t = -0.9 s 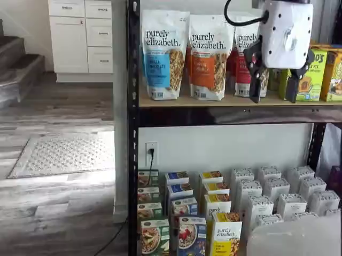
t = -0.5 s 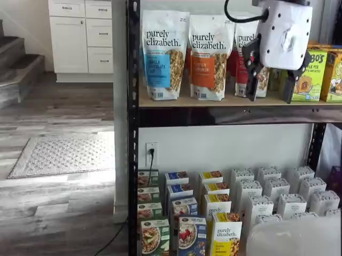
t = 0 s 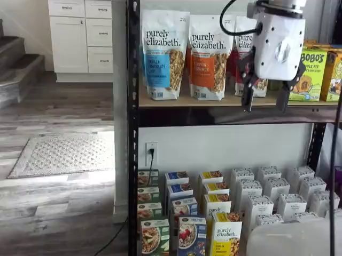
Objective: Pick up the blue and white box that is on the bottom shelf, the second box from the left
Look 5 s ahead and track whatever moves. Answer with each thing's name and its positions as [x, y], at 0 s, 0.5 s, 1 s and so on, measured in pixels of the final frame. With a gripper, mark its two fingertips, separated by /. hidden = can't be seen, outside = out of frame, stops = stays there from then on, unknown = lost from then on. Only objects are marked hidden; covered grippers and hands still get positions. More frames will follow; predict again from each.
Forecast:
white robot gripper with black fingers: [248, 111]/[282, 112] [241, 129]/[275, 128] [235, 146]/[268, 145] [228, 162]/[259, 161] [220, 175]/[250, 174] [214, 185]/[243, 184] [212, 195]/[241, 193] [212, 203]/[241, 200] [209, 210]/[237, 207] [205, 214]/[232, 211] [202, 216]/[227, 214]

